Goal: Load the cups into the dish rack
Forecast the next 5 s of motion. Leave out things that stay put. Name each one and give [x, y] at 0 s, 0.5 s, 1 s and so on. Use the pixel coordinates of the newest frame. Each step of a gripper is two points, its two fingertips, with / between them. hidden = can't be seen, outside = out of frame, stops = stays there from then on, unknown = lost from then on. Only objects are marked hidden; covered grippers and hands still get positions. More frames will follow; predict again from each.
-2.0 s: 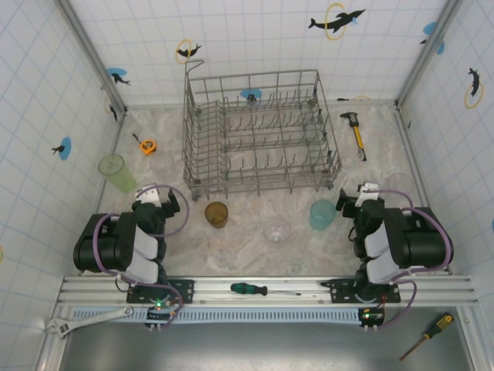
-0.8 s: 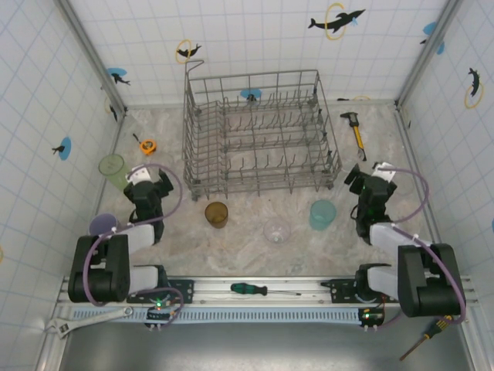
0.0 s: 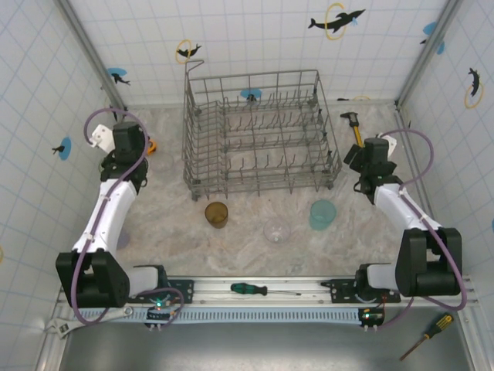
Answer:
tall green cup: [117, 173] [117, 173] [117, 173] [117, 172] [115, 169] [116, 162] [128, 139] [139, 116] [181, 102] [217, 100] [234, 102]
robot's left gripper: [112, 156]/[129, 132] [94, 177]/[98, 147] [99, 190]/[100, 162] [103, 193]/[106, 175] [105, 185]/[105, 185] [116, 176]/[116, 175] [123, 153]/[123, 152] [133, 130]/[133, 129] [163, 108]/[163, 107] [208, 109]/[208, 108] [224, 112]/[225, 112]
robot's right gripper: [355, 150]/[381, 163] [350, 154]/[376, 166] [349, 153]/[375, 166] [349, 154]/[374, 166] [349, 155]/[375, 167] [346, 151]/[372, 162] [336, 136]/[361, 145] [305, 114]/[323, 121] [280, 110]/[293, 118] [273, 100]/[281, 112] [259, 86]/[263, 99]

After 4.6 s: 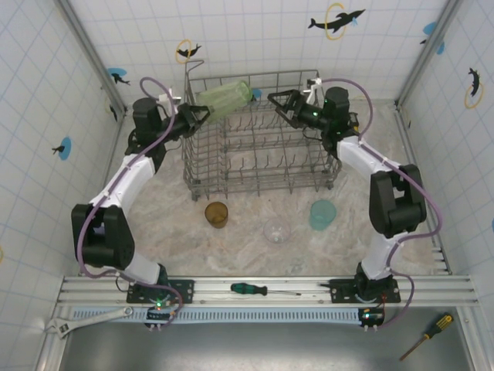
tall green cup: [224, 100] [237, 102] [239, 103] [247, 101] [265, 95] [251, 89] [249, 107] [248, 112] [248, 116] [248, 118] [248, 120]
robot's left gripper: [212, 110]/[212, 109] [226, 111]/[227, 110] [232, 112]/[232, 112] [225, 110]/[232, 103] [196, 105]/[211, 91] [148, 113]/[170, 98] [142, 140]/[166, 127] [141, 141]/[165, 128] [141, 141]/[166, 128] [140, 142]/[164, 128] [137, 142]/[160, 128]
robot's right gripper: [269, 96]/[276, 109] [256, 87]/[260, 100] [250, 86]/[251, 98] [253, 82]/[253, 93] [274, 76]/[279, 87] [257, 68]/[271, 75] [248, 86]/[266, 87] [248, 91]/[266, 91] [241, 99]/[259, 97] [235, 106]/[259, 103] [236, 97]/[263, 93]

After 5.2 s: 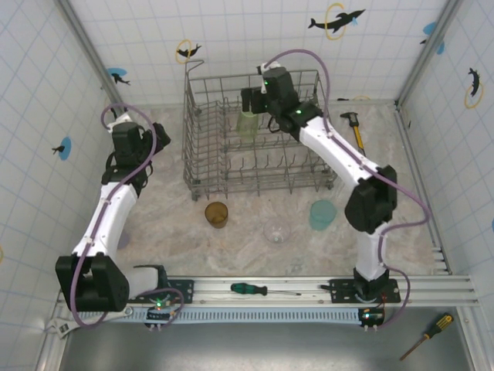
short amber cup: [216, 215] [216, 215] [216, 215] [216, 215] [216, 215] [215, 214] [219, 203] [226, 181] [233, 159] [239, 139] [247, 118]
robot's left gripper: [138, 142]/[161, 127] [150, 163]/[170, 146] [155, 203]/[174, 183] [173, 224]/[192, 206] [192, 227]/[215, 214] [200, 220]/[209, 215] [209, 212]/[210, 212] [215, 189]/[216, 189] [225, 168]/[226, 167] [228, 142]/[229, 141] [237, 129]/[237, 129]
robot's right gripper: [244, 93]/[272, 90] [269, 133]/[297, 129] [283, 140]/[311, 139] [283, 143]/[311, 142] [282, 144]/[309, 143] [282, 144]/[309, 144] [282, 144]/[309, 143] [282, 144]/[309, 144] [282, 145]/[309, 145] [285, 133]/[311, 135] [285, 119]/[302, 126]

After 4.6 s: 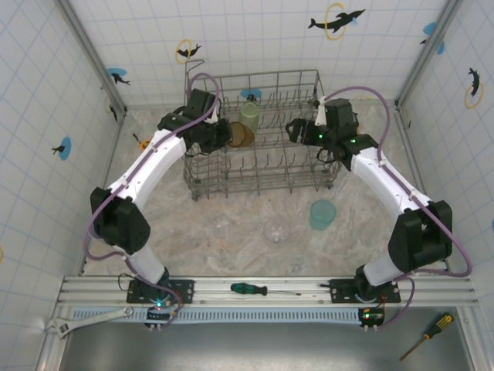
short amber cup: [240, 134] [249, 114] [254, 104] [257, 98] [261, 96] [272, 94] [279, 92] [281, 97] [283, 107] [281, 111] [279, 116]
robot's left gripper: [230, 140]/[231, 140] [241, 123]/[241, 123] [254, 110]/[254, 109] [256, 105]/[256, 105] [261, 106]/[261, 105] [259, 116]/[261, 103] [241, 105]/[247, 87] [196, 119]/[216, 105] [173, 142]/[197, 129] [167, 146]/[192, 132] [168, 149]/[192, 135]
robot's right gripper: [287, 128]/[312, 131] [282, 116]/[298, 124] [277, 100]/[283, 112] [268, 87]/[270, 99] [262, 86]/[262, 99] [267, 84]/[267, 95] [278, 84]/[287, 93] [274, 87]/[291, 90] [277, 100]/[295, 101] [276, 106]/[293, 106] [274, 109]/[291, 110]

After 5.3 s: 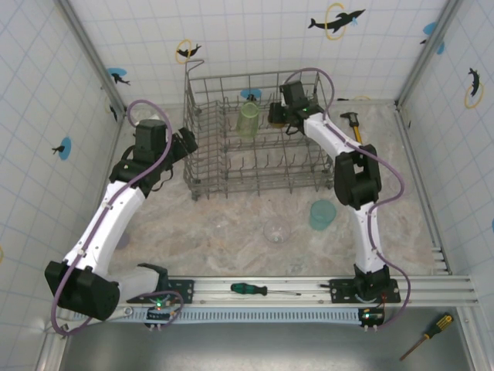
clear plastic cup: [337, 184] [337, 184] [337, 184] [337, 184] [337, 184] [337, 184] [337, 184] [337, 184] [337, 184] [337, 179] [338, 155]
robot's right gripper: [271, 112]/[288, 112] [268, 116]/[286, 116] [264, 107]/[288, 107] [283, 82]/[310, 84] [325, 114]/[352, 119] [338, 137]/[366, 143] [342, 140]/[363, 146] [341, 148]/[356, 153] [343, 150]/[349, 152] [344, 149]/[345, 149] [345, 141]/[346, 141]

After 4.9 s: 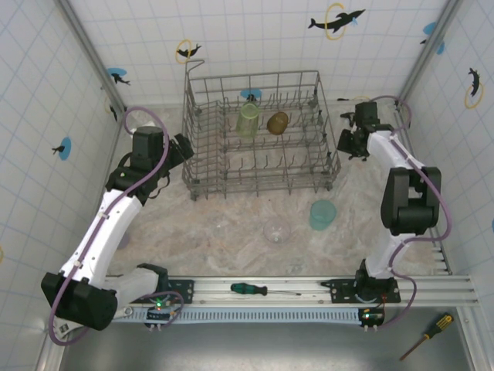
clear plastic cup: [340, 158] [330, 139] [318, 125] [301, 117] [289, 119] [276, 121] [273, 121] [272, 121] [275, 116] [287, 105] [299, 94]
robot's left gripper: [162, 155]/[187, 141] [163, 156]/[187, 142] [172, 141]/[195, 127] [195, 133]/[212, 115] [226, 131]/[240, 113] [247, 131]/[257, 112] [252, 129]/[260, 108] [261, 129]/[266, 111] [265, 126]/[268, 115] [270, 107]/[275, 96] [286, 91]/[295, 84]
robot's right gripper: [345, 147]/[346, 147] [338, 123]/[339, 123] [315, 117]/[315, 117] [299, 117]/[299, 117] [285, 117]/[285, 117] [278, 118]/[278, 119] [277, 121]/[277, 121] [273, 122]/[273, 122] [273, 121]/[273, 122] [291, 118]/[297, 123] [330, 119]/[346, 128]

